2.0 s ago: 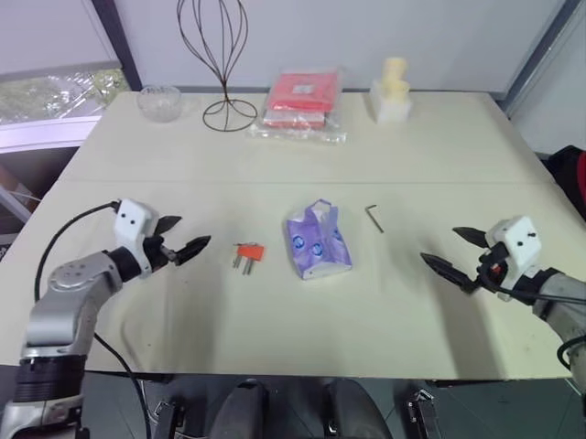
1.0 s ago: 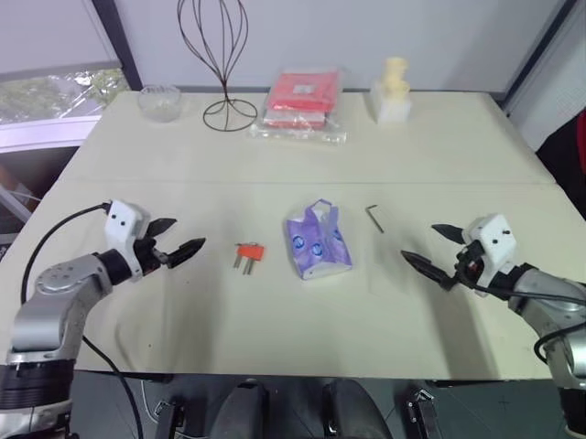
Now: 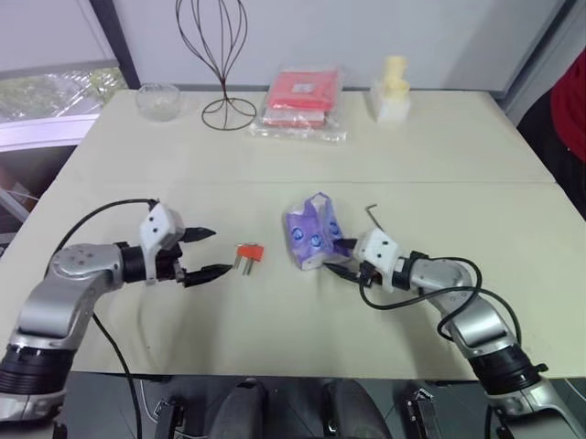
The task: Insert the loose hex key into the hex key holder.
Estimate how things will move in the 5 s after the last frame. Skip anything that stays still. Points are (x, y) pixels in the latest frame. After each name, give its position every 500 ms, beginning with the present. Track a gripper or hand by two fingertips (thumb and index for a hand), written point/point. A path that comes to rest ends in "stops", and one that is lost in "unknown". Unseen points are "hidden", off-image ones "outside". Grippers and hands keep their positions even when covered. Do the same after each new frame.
purple tissue pack: (316, 233) (322, 212) (471, 173) (480, 187) (475, 187) (472, 188) (470, 188) (468, 187) (466, 186) (462, 185) (469, 187)
orange hex key holder: (249, 254) (249, 254) (243, 256) (245, 255) (242, 256) (240, 257) (239, 253) (237, 250) stops
metal hex key: (374, 218) (374, 218) (365, 215) (369, 216) (365, 215) (363, 215) stops
left gripper: (217, 232)/(233, 266) (215, 237)/(233, 269) (225, 236)/(242, 268) (224, 241)/(242, 272) (209, 244)/(226, 273) (191, 250)/(211, 277) (188, 233)/(209, 260) (186, 216)/(206, 242) (187, 215)/(209, 242) (194, 219)/(216, 246) (195, 223)/(217, 249)
right gripper: (333, 241)/(323, 264) (336, 231)/(333, 235) (463, 173)/(459, 176) (492, 177)/(452, 189) (378, 202)/(353, 226) (276, 227)/(264, 261) (265, 237)/(258, 257) (255, 248)/(252, 254) (247, 245)/(243, 260) (238, 236)/(230, 271) (244, 234)/(232, 266)

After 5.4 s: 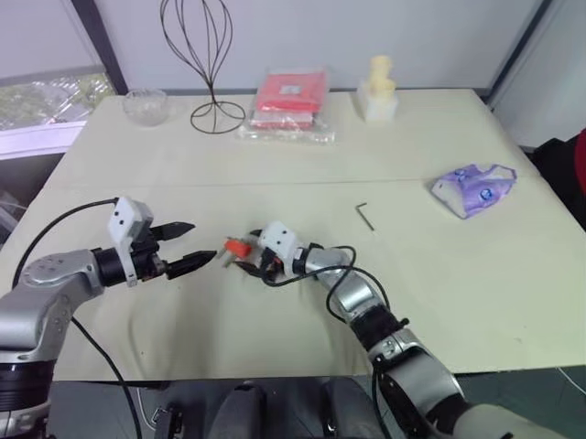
orange hex key holder: (236, 250) (231, 251) (238, 246) (268, 187) (278, 160) (281, 160) (278, 167) (273, 174) (269, 182) (267, 189) (265, 194)
left gripper: (196, 226)/(218, 252) (195, 229)/(215, 257) (192, 233)/(211, 262) (210, 197)/(223, 227) (253, 159)/(265, 184) (279, 148)/(290, 174) (283, 157)/(291, 177) (281, 170)/(288, 181) (280, 183)/(285, 186) (279, 190)/(283, 193) (276, 195)/(280, 198)
right gripper: (248, 232)/(234, 262) (243, 242)/(233, 259) (251, 239)/(244, 253) (282, 176)/(279, 195) (293, 149)/(293, 169) (295, 151)/(295, 170) (309, 162)/(307, 176) (325, 175)/(320, 183) (341, 187)/(334, 189) (350, 192)/(337, 198) (351, 194)/(341, 200)

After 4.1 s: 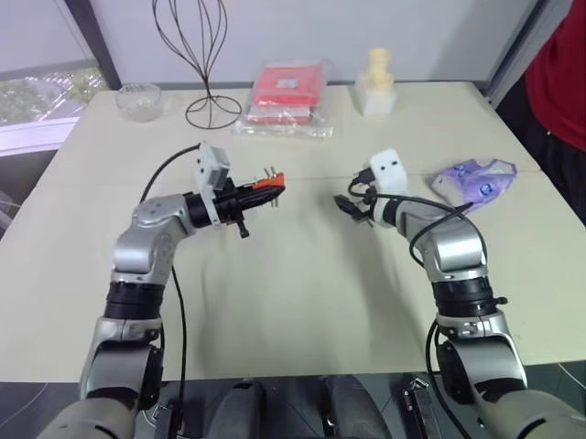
orange hex key holder: (269, 185) (267, 190) (264, 196) (274, 179) (291, 156) (294, 151) stops
metal hex key: (363, 213) hidden hidden hidden (316, 79) (310, 92) (309, 97) (309, 99) (309, 101) (310, 113) (310, 110)
left gripper: (281, 186)/(286, 188) (278, 191)/(283, 194) (275, 196)/(280, 199) (284, 181)/(289, 184) (301, 158)/(308, 163) (306, 153)/(312, 158) stops
right gripper: (349, 190)/(333, 197) (350, 192)/(337, 199) (351, 194)/(342, 201) (332, 130)/(326, 134) (310, 54)/(306, 56) (305, 67)/(300, 69) (305, 72)/(300, 74) (305, 73)/(301, 75) (305, 75)/(300, 77) (309, 87)/(305, 89) (309, 84)/(305, 86)

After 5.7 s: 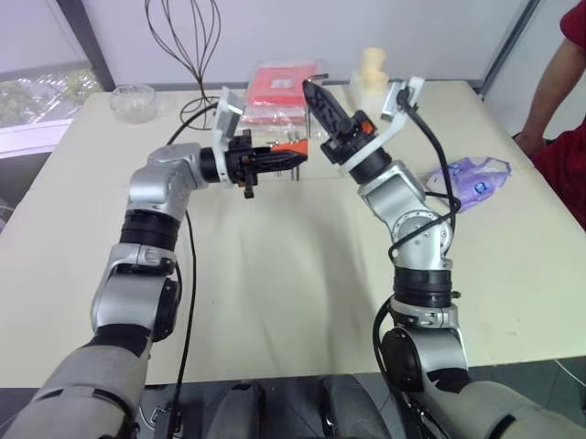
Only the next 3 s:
orange hex key holder: (290, 151) (292, 152) (294, 153) (291, 149) (288, 146) (282, 169) (279, 224)
metal hex key: (310, 104) (310, 107) (309, 110) (308, 109) (305, 118) (297, 170) (290, 228)
left gripper: (302, 154)/(308, 158) (304, 154)/(310, 158) (306, 155)/(312, 159) (304, 150)/(310, 155) (301, 147)/(307, 151) (293, 170)/(299, 174) (287, 224)/(293, 227)
right gripper: (308, 80)/(303, 81) (307, 82)/(303, 84) (307, 84)/(302, 86) (305, 103)/(297, 105) (310, 124)/(297, 126) (327, 155)/(310, 161) (324, 185)/(306, 197)
human hand: (529, 155)/(519, 151) outside outside outside (527, 162)/(515, 156) (541, 171)/(529, 168) (559, 182)/(550, 186)

